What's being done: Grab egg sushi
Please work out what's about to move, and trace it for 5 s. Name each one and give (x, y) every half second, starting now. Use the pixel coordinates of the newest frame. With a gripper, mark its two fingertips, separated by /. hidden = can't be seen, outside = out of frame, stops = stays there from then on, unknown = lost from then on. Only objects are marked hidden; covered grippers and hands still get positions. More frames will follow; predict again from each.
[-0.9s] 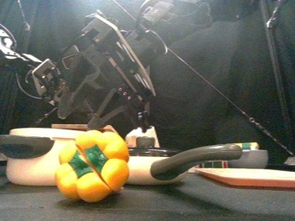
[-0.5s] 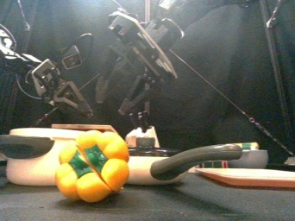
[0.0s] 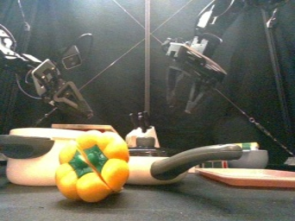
robot's right gripper: (168, 101)/(187, 108) (194, 102)/(212, 109) (211, 116)/(223, 117) (229, 131)/(236, 130) (230, 139)/(238, 139) (232, 149)/(239, 147) (231, 151)/(238, 150) (232, 133)/(240, 133) (249, 135)/(256, 136) (250, 143)/(256, 143) (251, 149)/(257, 148)

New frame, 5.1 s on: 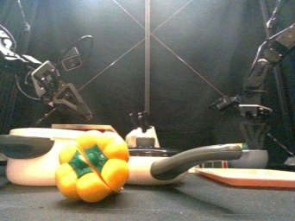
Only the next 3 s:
robot's right gripper: (250, 148)/(256, 148) (246, 147)/(252, 147) (241, 143)/(247, 143) (233, 146)/(242, 146) (234, 148)/(240, 146) (234, 153)/(240, 150) (235, 153)/(240, 151)

